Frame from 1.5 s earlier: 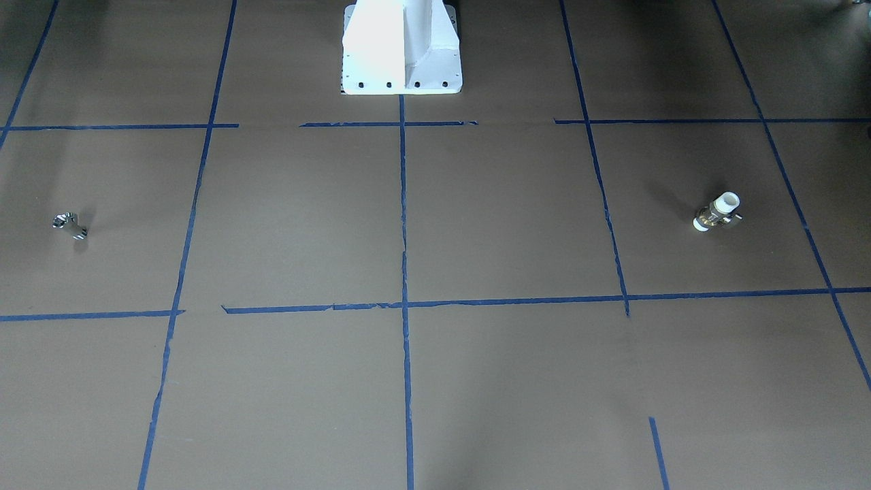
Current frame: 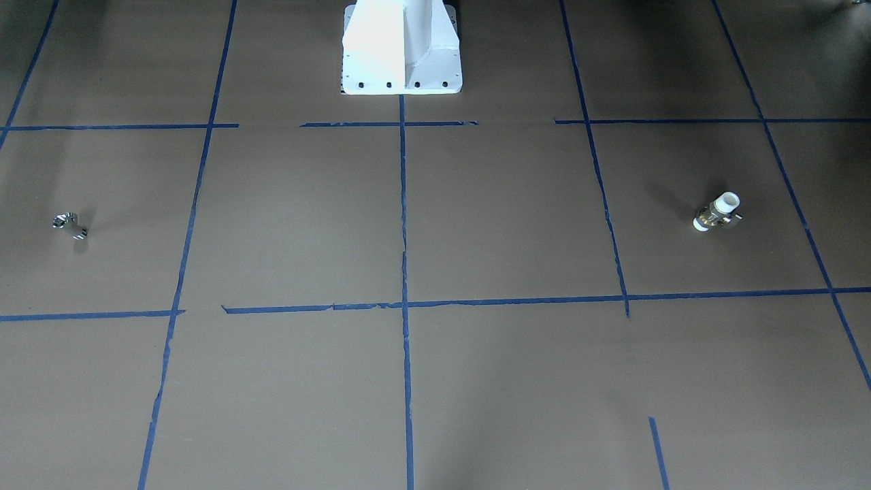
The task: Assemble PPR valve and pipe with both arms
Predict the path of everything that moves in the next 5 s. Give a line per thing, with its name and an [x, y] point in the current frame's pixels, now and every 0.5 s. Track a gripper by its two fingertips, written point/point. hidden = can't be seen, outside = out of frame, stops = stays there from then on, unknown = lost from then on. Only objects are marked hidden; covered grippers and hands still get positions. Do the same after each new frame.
white and brass PPR valve: [716, 212] [716, 212] [716, 212] [715, 212] [714, 212] [712, 212] [653, 209] [571, 209] [489, 210] [453, 207] [426, 207]
robot's left gripper: outside outside/[824, 188] [793, 209]/[746, 207] [751, 205]/[707, 204] [744, 205]/[706, 205] [729, 206]/[712, 206] [702, 198]/[683, 196] [602, 198]/[582, 194] [498, 201]/[478, 199] [443, 198]/[424, 196] [425, 204]/[406, 202]

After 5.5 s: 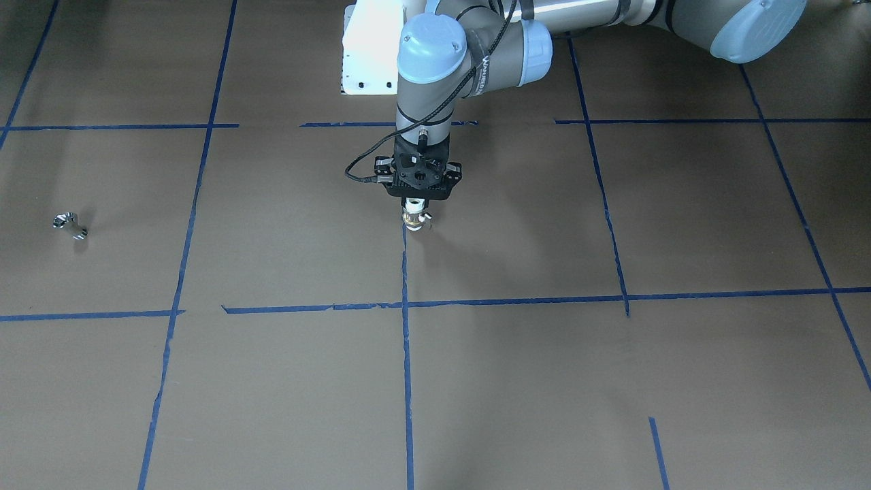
robot's left gripper: [422, 205]/[403, 203] [417, 206]/[399, 205] [421, 208]/[398, 206] [432, 207]/[383, 201] [458, 214]/[409, 206] [582, 216]/[532, 201] [759, 189]/[703, 180] outside/[850, 151] outside/[870, 141] stops
robot's right gripper: outside outside outside outside outside outside outside outside [48, 169]/outside [69, 204]/[16, 221] [83, 207]/[32, 224]

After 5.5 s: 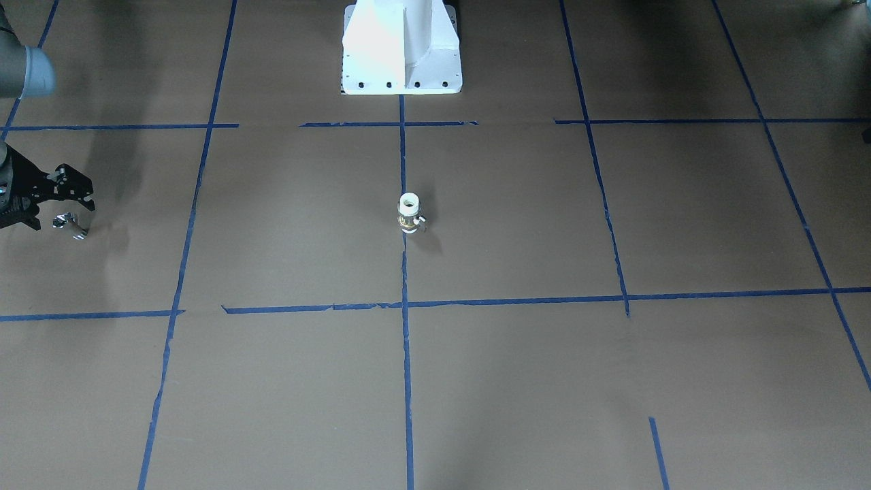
small chrome pipe fitting: [69, 225] [69, 225] [118, 218] [190, 208] [263, 199] [343, 180] [384, 177] [404, 182] [410, 185] stops
robot's right gripper: [94, 208]/[44, 226] [94, 215]/[48, 232] [81, 223]/[65, 229] [119, 216]/[103, 221] [273, 198]/[257, 201] [378, 174]/[361, 175] [429, 181]/[413, 181] [423, 186]/[407, 186] stops

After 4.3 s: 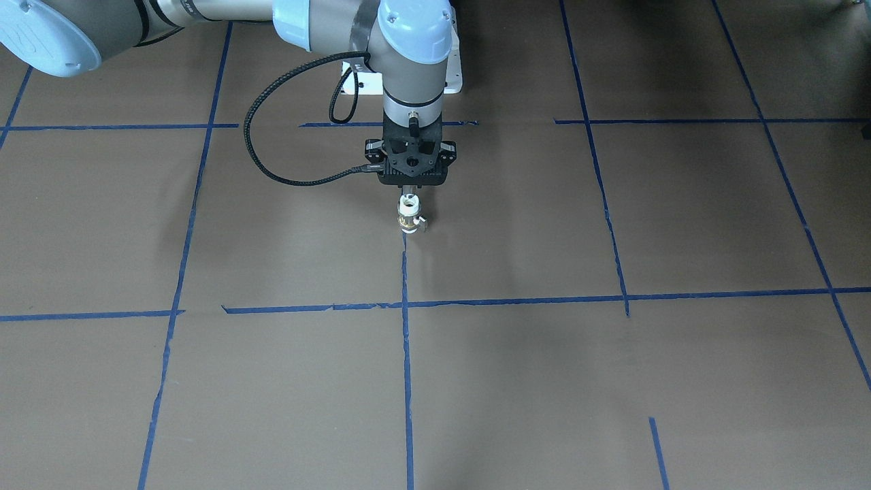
robot's right gripper: [419, 189]/[404, 188] [418, 190]/[402, 190] [421, 188]/[406, 188] [421, 191]/[405, 191] [419, 196]/[403, 196] [418, 196]/[402, 196] [418, 194]/[403, 194] [419, 196]/[404, 196] [420, 203]/[405, 203] [419, 203]/[402, 203] [437, 197]/[386, 198]

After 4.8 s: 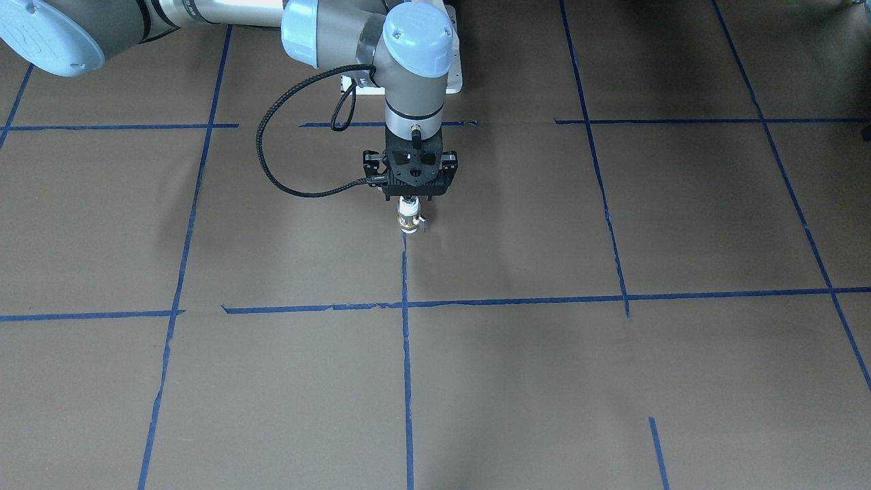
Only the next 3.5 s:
robot's right gripper: [431, 200]/[391, 200] [437, 198]/[383, 199] [384, 222]/[325, 226] [212, 234]/[145, 249] outside outside outside outside

